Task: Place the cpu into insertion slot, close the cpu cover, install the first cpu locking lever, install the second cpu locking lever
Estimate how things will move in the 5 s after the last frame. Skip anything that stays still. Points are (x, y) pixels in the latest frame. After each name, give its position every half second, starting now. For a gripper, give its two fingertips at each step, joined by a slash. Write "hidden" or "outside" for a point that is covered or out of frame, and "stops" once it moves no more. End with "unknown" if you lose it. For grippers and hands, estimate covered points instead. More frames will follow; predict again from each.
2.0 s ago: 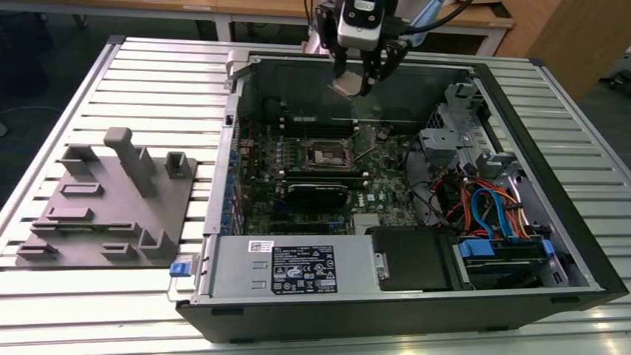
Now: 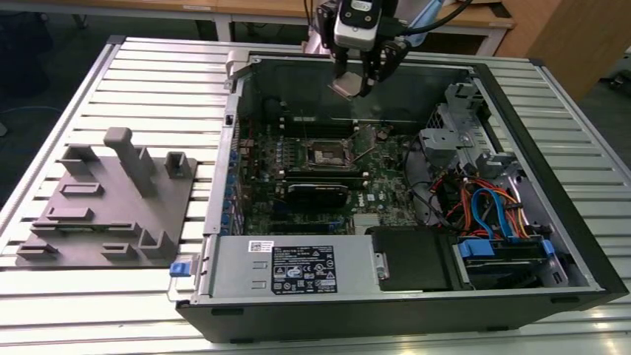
gripper: (361, 102)/(340, 87) (360, 103)/(341, 87) (360, 104)/(342, 88) (360, 106)/(342, 89) (359, 109)/(343, 92) (358, 112)/(344, 94) (356, 113)/(344, 95) stops

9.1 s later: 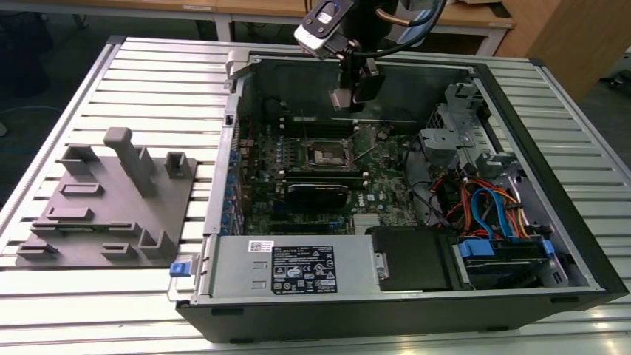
square silver CPU chip: (343, 99) (343, 99) (343, 101) (343, 103) (343, 107) (342, 110) stops
gripper: (352, 118)/(345, 99) (352, 119)/(346, 100) (351, 121)/(347, 102) (351, 125)/(347, 106) (351, 128)/(347, 109) (350, 131)/(346, 112) stops

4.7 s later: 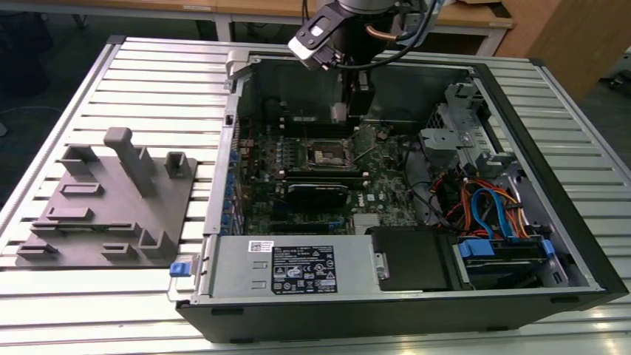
square silver CPU chip: (342, 113) (340, 116) (337, 119) (335, 121) (332, 124) (331, 125) (331, 125) (331, 127) (330, 130) (330, 133) (330, 136)
gripper: (348, 133)/(345, 114) (346, 136)/(342, 117) (342, 140)/(339, 121) (339, 143)/(335, 124) (338, 143)/(335, 125) (338, 143)/(335, 125) (338, 143)/(335, 125) (338, 146)/(335, 127) (337, 149)/(334, 131) (337, 153)/(334, 134) (336, 156)/(333, 137)

